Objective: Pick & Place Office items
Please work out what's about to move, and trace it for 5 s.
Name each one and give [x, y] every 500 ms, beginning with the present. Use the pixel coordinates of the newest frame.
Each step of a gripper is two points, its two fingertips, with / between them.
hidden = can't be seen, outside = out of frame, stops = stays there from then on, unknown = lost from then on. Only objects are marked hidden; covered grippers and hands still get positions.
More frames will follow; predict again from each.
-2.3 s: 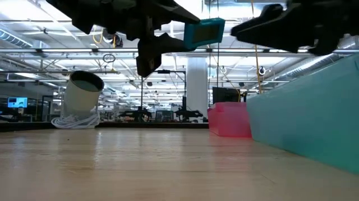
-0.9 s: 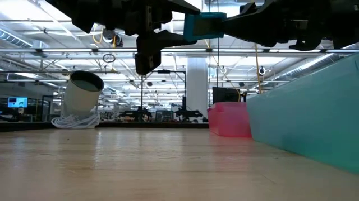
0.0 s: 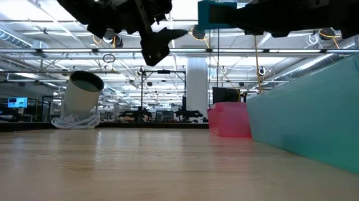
teal digital timer: [217, 15] [240, 21] [282, 4] [305, 26] hidden hidden hidden hidden hidden hidden hidden
robot's left gripper: [187, 35]/outside [164, 27]/outside [117, 30]/[117, 15] [94, 43]/[88, 25] [89, 41]/[81, 23] [89, 41]/[81, 25] [82, 38]/[73, 22] [84, 44]/[73, 29] [91, 53]/[82, 40] stops
robot's right gripper: [229, 20]/[226, 21] [248, 23]/[245, 25] [282, 5]/[277, 9] [312, 43]/[306, 45] [312, 58]/[301, 63] [313, 37]/[299, 45] outside/[304, 11] outside/[314, 4] [328, 0]/[313, 10] [325, 10]/[310, 18] [285, 40]/[281, 44]

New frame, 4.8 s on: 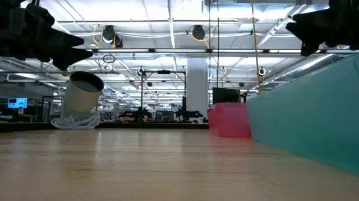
robot's right gripper: [297, 28]/[290, 34] [280, 44]/[276, 48] [279, 59]/[275, 62] [274, 63]/[272, 66] stops

